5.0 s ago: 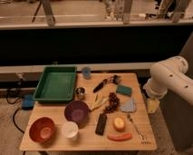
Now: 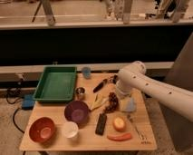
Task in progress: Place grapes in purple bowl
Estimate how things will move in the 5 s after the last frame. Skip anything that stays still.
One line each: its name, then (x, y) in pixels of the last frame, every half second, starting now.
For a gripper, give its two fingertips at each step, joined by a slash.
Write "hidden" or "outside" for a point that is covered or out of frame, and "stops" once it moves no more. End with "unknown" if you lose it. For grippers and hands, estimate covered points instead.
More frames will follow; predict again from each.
robot's right gripper: (120, 109)/(112, 91) (117, 109)/(110, 91) (114, 110)/(106, 92) (113, 109)/(106, 92) (109, 108)/(103, 95) (110, 113)/(101, 95) (111, 115)/(103, 97) (111, 116)/(104, 98) stops

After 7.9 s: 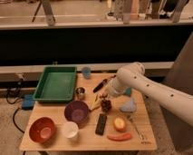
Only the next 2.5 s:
bunch of dark red grapes: (106, 104) (103, 104) (101, 104) (94, 104) (96, 101) (104, 93)
robot's right gripper: (105, 98)/(104, 96) (102, 97)/(101, 95) (97, 98)/(97, 96) (92, 99)/(91, 98) (94, 96)/(93, 95) (102, 85)/(101, 83)

